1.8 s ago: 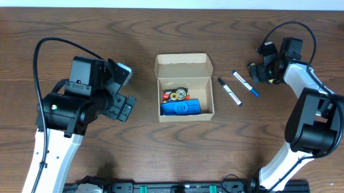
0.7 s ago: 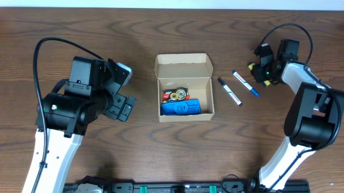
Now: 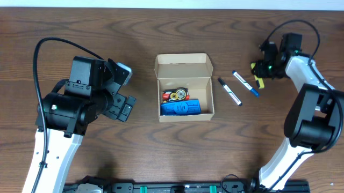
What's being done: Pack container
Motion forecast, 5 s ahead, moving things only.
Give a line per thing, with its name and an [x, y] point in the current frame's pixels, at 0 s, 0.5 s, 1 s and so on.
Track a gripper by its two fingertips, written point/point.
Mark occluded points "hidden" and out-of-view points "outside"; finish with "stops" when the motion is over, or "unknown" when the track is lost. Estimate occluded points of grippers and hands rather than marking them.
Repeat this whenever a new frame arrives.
yellow highlighter: [257, 76] [232, 60] [205, 76] [204, 93] [205, 98] stops
robot's right gripper: [255, 70]/[259, 70] [230, 49]/[235, 49] [196, 72]/[201, 72] [201, 88]/[206, 89] [200, 90]/[209, 90] [196, 88]/[207, 89] [224, 66]/[240, 65] [249, 70]/[263, 69] [240, 76]/[252, 72] [237, 79]/[246, 76] [239, 79]/[243, 78]

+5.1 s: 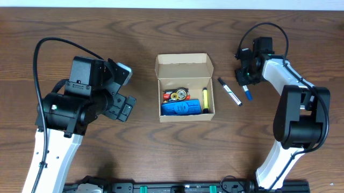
blue-capped marker: [243, 84] [246, 65] [217, 67] [187, 89] [181, 106] [181, 110] hidden hidden hidden hidden hidden
robot's right gripper: [240, 79]/[243, 78] [243, 71]/[245, 70] [206, 56]/[208, 54] [177, 90]/[178, 88] [175, 106]/[175, 104] [175, 112]/[176, 103] [179, 81]/[184, 70] [224, 69]/[234, 62] [224, 89]/[235, 84] [225, 96]/[236, 92] [227, 96]/[235, 93]

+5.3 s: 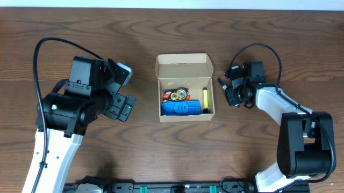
black-capped marker: [228, 92] [222, 78] [212, 55] [197, 76] [182, 98] [185, 103] stops
robot's left gripper: [106, 87]/[131, 102] [106, 87]/[131, 102] [106, 87]/[131, 102] [106, 87]/[131, 102] [106, 87]/[131, 102] [106, 87]/[131, 102] [106, 87]/[132, 102] [109, 70]/[135, 85] [114, 56]/[135, 59] [139, 65]/[139, 64] [153, 69]/[153, 69]
robot's right gripper: [227, 95]/[231, 94] [229, 79]/[232, 78] [208, 58]/[211, 56] [185, 94]/[186, 92] [184, 100]/[185, 96] [182, 104]/[185, 94] [194, 67]/[197, 62] [223, 60]/[223, 60] [219, 68]/[219, 68] [215, 68]/[215, 68] [205, 68]/[205, 68]

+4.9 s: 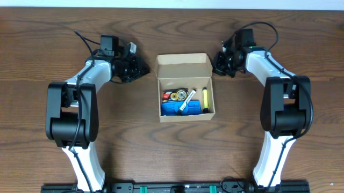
yellow highlighter: [205, 100] [201, 94] [201, 88] [201, 88] hidden hidden hidden hidden hidden hidden hidden
black-capped marker: [186, 102] [184, 97] [184, 91] [185, 88] hidden hidden hidden hidden hidden hidden hidden
cardboard box with lid: [185, 88] [181, 77] [181, 76] [183, 86] [183, 88] [183, 89] [183, 89] [183, 89] [179, 89] stops
robot's left gripper: [149, 70]/[149, 70] [157, 65]/[158, 65] [159, 51]/[159, 51] [162, 59]/[163, 59] [162, 80]/[162, 80] [163, 99]/[163, 100] [161, 100]/[162, 100] [148, 87]/[149, 88] [143, 91]/[144, 91] [143, 91]/[144, 91] [126, 108]/[126, 108]
robot's right gripper: [209, 69]/[209, 69] [199, 61]/[199, 61] [199, 54]/[199, 54] [202, 52]/[202, 52] [201, 75]/[201, 75] [203, 85]/[203, 85] [205, 86]/[205, 86] [223, 88]/[223, 88] [209, 93]/[209, 93] [210, 93]/[210, 93] [234, 92]/[234, 92]

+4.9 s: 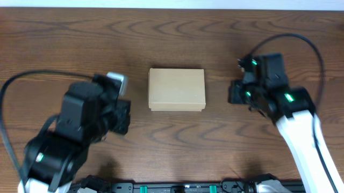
robot's left gripper: [128, 103]/[129, 103] [113, 118]/[135, 124] [110, 118]/[138, 125] [92, 103]/[124, 108] [81, 117]/[110, 117] [86, 118]/[114, 118] stops
robot's right gripper: [230, 90]/[230, 90] [230, 116]/[256, 116] [230, 117]/[258, 118] [230, 117]/[258, 118] [230, 117]/[258, 118] [230, 117]/[258, 118] [230, 117]/[258, 118] [230, 117]/[258, 118] [223, 130]/[249, 126] [214, 141]/[237, 133] [212, 143]/[235, 136]

